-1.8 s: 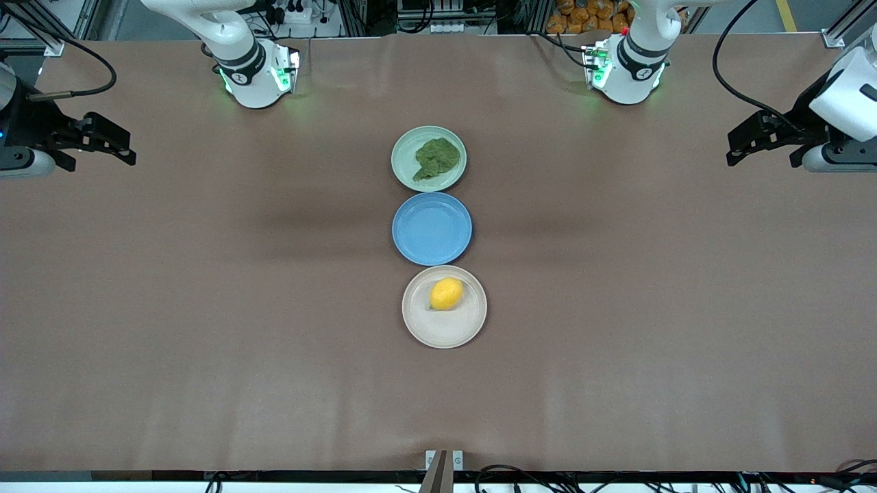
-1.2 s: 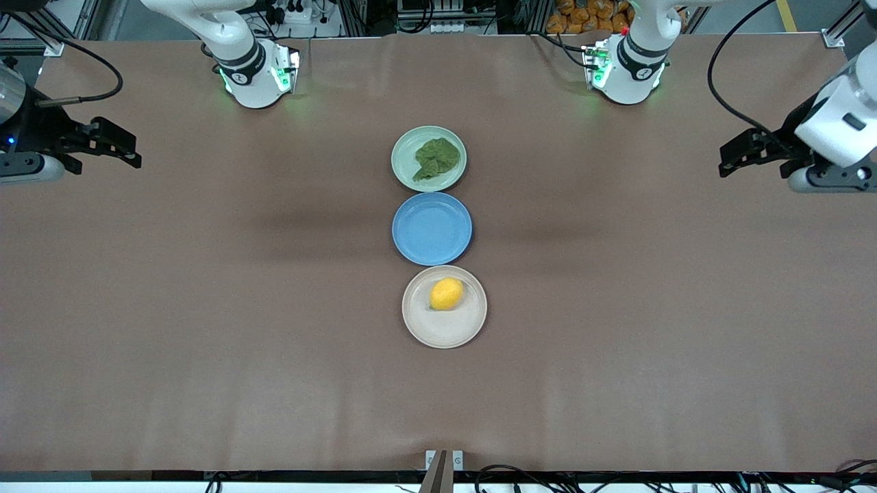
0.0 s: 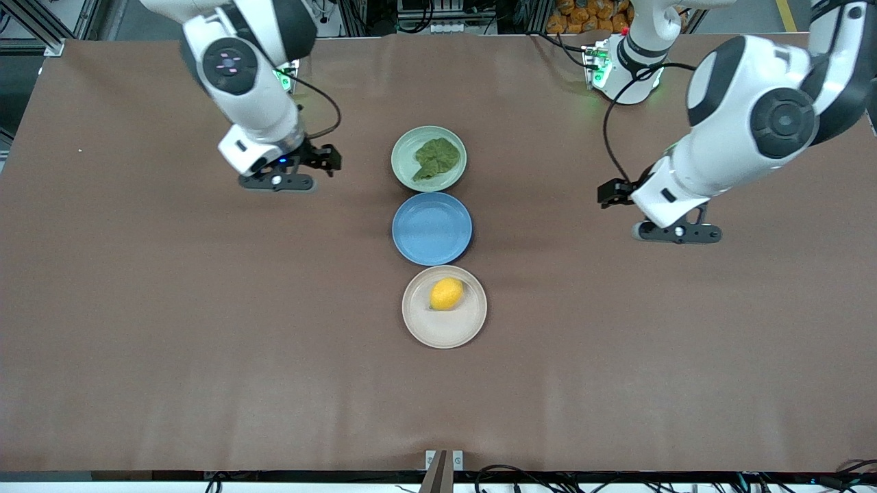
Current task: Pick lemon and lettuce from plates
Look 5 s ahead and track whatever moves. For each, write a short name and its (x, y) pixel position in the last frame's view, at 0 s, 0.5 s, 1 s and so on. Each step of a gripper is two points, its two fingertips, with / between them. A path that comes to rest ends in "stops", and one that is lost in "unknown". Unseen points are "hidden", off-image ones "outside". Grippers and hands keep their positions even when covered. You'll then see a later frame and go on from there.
green lettuce leaf: (437, 157) (437, 157) (437, 157) (437, 158) (436, 158) (435, 159) (432, 161) (410, 174) (364, 199) (281, 235) (240, 245)
robot's left gripper: (606, 204)/(651, 207) (563, 215)/(607, 215) (540, 228)/(582, 226) (496, 262)/(535, 254) (455, 283)/(492, 271) (436, 293)/(471, 283) (431, 292)/(465, 284) stops
robot's right gripper: (285, 172)/(328, 173) (344, 151)/(382, 153) (392, 132)/(427, 134) (408, 130)/(439, 132) (411, 156)/(440, 158) (417, 166)/(440, 167) (427, 170)/(428, 170) (408, 182)/(410, 182) (357, 209)/(358, 209) (272, 246)/(274, 246) (230, 254)/(231, 254)

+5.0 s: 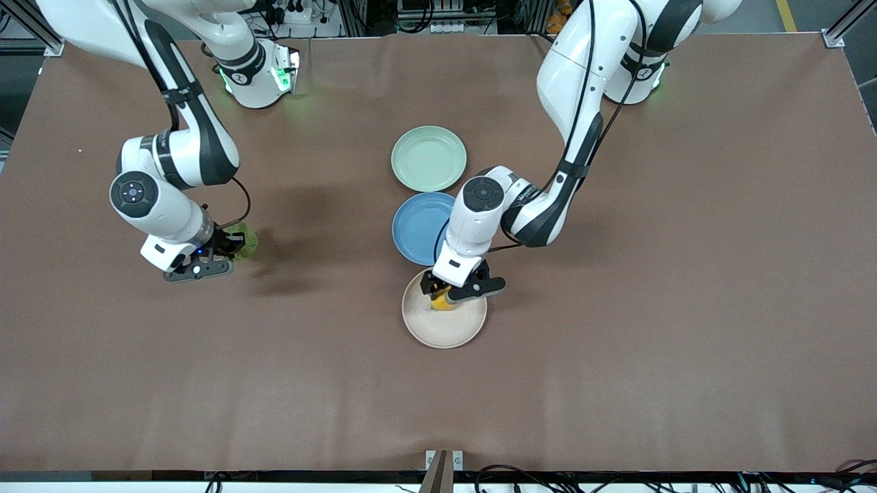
green lettuce leaf: (238, 245) (232, 254) (231, 264) stops
yellow lemon: (447, 293) (448, 296) (450, 294) (483, 274) (536, 251) (601, 246) (635, 252) (645, 260) (630, 266) stops
robot's left gripper: (432, 298)/(465, 289) (434, 299)/(462, 291) (437, 300)/(465, 290) (467, 277)/(499, 268) (519, 246)/(552, 241) (585, 243)/(618, 241) (643, 255)/(675, 256) (633, 260)/(663, 262) (621, 263)/(657, 266) (632, 273)/(671, 277) (691, 267)/(742, 274)
robot's right gripper: (229, 254)/(231, 254) (219, 265)/(220, 264) (200, 273)/(224, 270) (170, 280)/(211, 274) (139, 257)/(185, 251) (100, 234)/(153, 225) (87, 225)/(142, 214) (79, 219)/(135, 207) (82, 219)/(138, 206) (79, 216)/(137, 203) (81, 212)/(139, 199)

